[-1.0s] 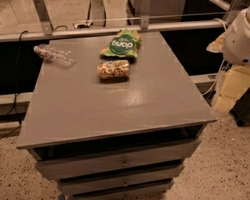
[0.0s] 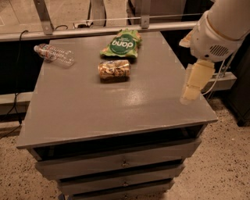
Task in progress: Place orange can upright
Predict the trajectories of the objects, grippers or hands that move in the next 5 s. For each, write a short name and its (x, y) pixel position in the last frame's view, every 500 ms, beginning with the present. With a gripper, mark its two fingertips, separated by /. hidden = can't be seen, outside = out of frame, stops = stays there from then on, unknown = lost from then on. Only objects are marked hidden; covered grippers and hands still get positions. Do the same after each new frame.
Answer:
orange soda can: (114, 70) (114, 70) (114, 70) (114, 70) (114, 70) (114, 70) (114, 70) (121, 67) (130, 61) (136, 57) (141, 55)
robot gripper: (185, 102)/(181, 44) (159, 91)/(156, 39) (135, 87)/(135, 39) (115, 85)/(117, 42) (106, 86)/(109, 46) (101, 87)/(104, 51) (100, 82)/(103, 57) (105, 75)/(108, 58) (113, 65)/(118, 50) (122, 58)/(125, 44) (129, 51)/(132, 39)

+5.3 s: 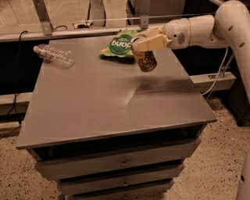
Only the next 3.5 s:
orange soda can: (144, 54) (143, 57) (141, 61) (140, 66) (140, 69) (140, 71) stops
robot gripper: (134, 47)/(136, 36) (137, 50)/(138, 38) (137, 54)/(138, 42) (137, 58)/(138, 47) (137, 60)/(138, 50) (139, 63)/(140, 52) (144, 68)/(145, 51) (167, 66)/(168, 44)

